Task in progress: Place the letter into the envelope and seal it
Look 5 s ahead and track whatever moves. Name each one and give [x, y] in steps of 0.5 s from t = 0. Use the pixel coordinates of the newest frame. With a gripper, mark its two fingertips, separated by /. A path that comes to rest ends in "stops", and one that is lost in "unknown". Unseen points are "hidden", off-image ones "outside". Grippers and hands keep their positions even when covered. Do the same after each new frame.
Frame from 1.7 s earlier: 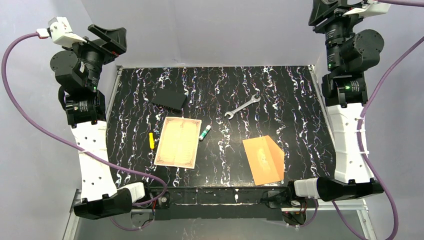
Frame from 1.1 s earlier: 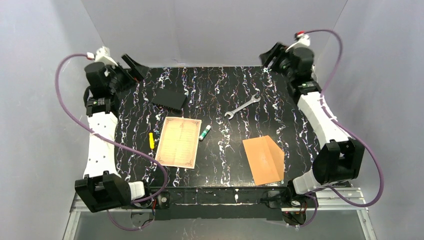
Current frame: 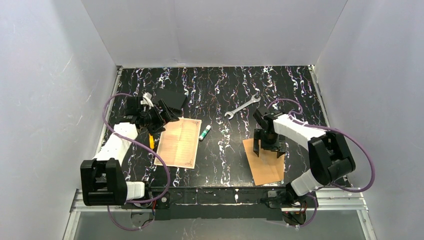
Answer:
orange envelope: [264, 160] [262, 158] [260, 153] [259, 142] [258, 134] stops
robot's left gripper: [167, 129]/[179, 119] [166, 125]/[179, 115] [165, 125]/[178, 116] [164, 125]/[178, 116] [163, 125]/[176, 116] [160, 141]/[170, 134] [166, 154]/[171, 149] [167, 163]/[171, 158] stops
robot's right gripper: [259, 155]/[277, 157] [257, 154]/[275, 156] [252, 141]/[268, 143] [246, 119]/[261, 123] [252, 110]/[265, 114] [215, 131]/[226, 131] [196, 148]/[208, 149] [189, 150]/[198, 153] [187, 151]/[195, 154] [184, 129]/[194, 130] [196, 121]/[207, 123]

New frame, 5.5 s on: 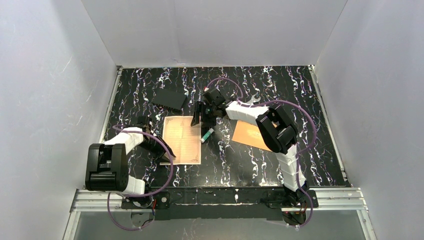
cream lined letter: [182, 141] [180, 138] [178, 138] [177, 135] [176, 133] stops
robot's right gripper: [191, 125]/[202, 126] [187, 124]/[196, 128] [185, 123]/[193, 126] [186, 119]/[195, 122] [188, 144]/[198, 149] [177, 154]/[184, 162] [180, 150]/[185, 159] [180, 148]/[183, 155] [181, 148]/[185, 154] [183, 148]/[185, 151] [185, 150]/[185, 150]

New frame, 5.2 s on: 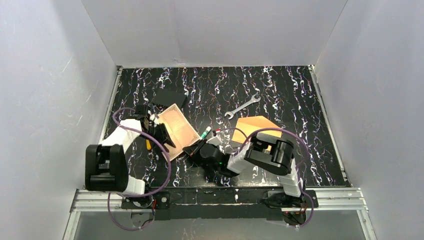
cream lined letter: [176, 131] [178, 107] [186, 88] [189, 83] [183, 86] [177, 78] [181, 65] [183, 57] [182, 56] [186, 57] [187, 56]
robot's left gripper: [171, 151]/[176, 147] [158, 120]/[172, 108] [172, 102]/[171, 81] [179, 85]/[178, 79] [176, 76]/[176, 76] [179, 77]/[179, 77] [178, 68]/[178, 68] [174, 62]/[174, 62] [174, 63]/[174, 63] [174, 61]/[174, 61] [173, 53]/[173, 53]
robot's right gripper: [185, 148]/[185, 148] [178, 107]/[178, 107] [197, 82]/[197, 82] [195, 87]/[195, 87] [206, 91]/[216, 93] [209, 85]/[224, 84] [197, 77]/[203, 71] [210, 71]/[216, 60] [203, 69]/[209, 56] [203, 67]/[203, 60] [212, 63]/[213, 62]

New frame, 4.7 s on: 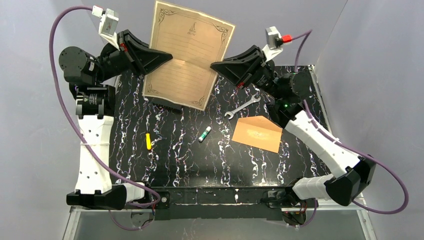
cream lined letter: [187, 57] [187, 56] [191, 52] [187, 53] [178, 61] [175, 80] [174, 101] [177, 105] [186, 103] [206, 92] [214, 99]
robot's left gripper: [172, 55]/[172, 55] [173, 54]/[173, 54] [173, 56]/[175, 62] [170, 55]/[170, 55] [171, 50]/[171, 50] [176, 73]/[176, 73] [177, 95]/[177, 95] [179, 96]/[179, 96] [179, 95]/[178, 99] [168, 83]/[170, 90] [187, 89]/[193, 98]
robot's right gripper: [212, 64]/[212, 63] [210, 66]/[212, 57] [211, 48]/[211, 48] [207, 54]/[207, 53] [204, 75]/[212, 59] [193, 79]/[198, 65] [199, 95]/[198, 86] [196, 103]/[192, 94] [194, 102]/[194, 102] [219, 79]/[219, 79] [211, 96]/[211, 96]

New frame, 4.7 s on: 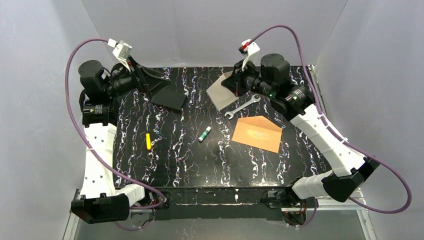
cream lined letter: [224, 91] [206, 106] [205, 109] [203, 107] [202, 93] [203, 76] [203, 68] [245, 77] [272, 99] [278, 120] [272, 132]
orange envelope: [258, 134] [258, 134] [258, 134] [258, 134] [258, 134] [258, 134] [258, 134] [258, 134] [257, 135] [256, 137] [249, 143]
robot's left gripper: [164, 75]/[171, 81] [195, 95]/[199, 105] [198, 104]/[199, 109] [199, 108]/[199, 108] [199, 96]/[199, 96] [199, 78]/[199, 78] [198, 70]/[199, 70] [184, 92]/[195, 90] [190, 128]/[203, 123] [210, 147]/[217, 146] [223, 163]/[226, 163]
robot's right gripper: [222, 83]/[222, 83] [206, 99]/[206, 99] [204, 97]/[204, 97] [202, 93]/[202, 93] [215, 85]/[228, 77] [211, 74]/[218, 73] [208, 68]/[208, 68] [240, 69]/[240, 69] [285, 102]/[285, 102] [281, 115]/[281, 115] [278, 127]/[278, 127]

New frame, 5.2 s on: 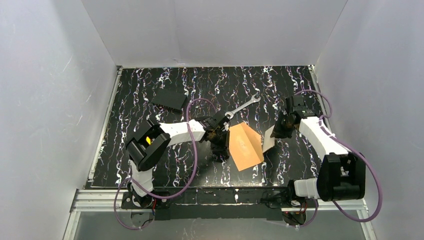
cream lined letter: [270, 139] [266, 135] [264, 142] [251, 140] [245, 134] [247, 135] [245, 135] [242, 136] [241, 139] [241, 147] [240, 150]
orange envelope: [245, 146] [240, 147] [240, 147] [232, 145] [232, 145] [232, 145] [231, 145] [230, 146] [230, 147] [231, 151] [232, 152]
robot's left gripper: [228, 155]/[229, 155] [219, 147]/[220, 147] [218, 146]/[220, 146] [215, 146]/[217, 146] [214, 146]/[220, 145] [212, 151]/[220, 150] [215, 152]/[222, 150] stops
robot's right gripper: [272, 136]/[272, 136] [269, 133]/[269, 133] [266, 140]/[266, 140] [259, 139]/[259, 139] [247, 127]/[247, 127] [250, 131]/[250, 131] [251, 132]/[251, 132] [246, 134]/[246, 134] [243, 138]/[243, 138] [246, 147]/[246, 147] [239, 149]/[239, 149]

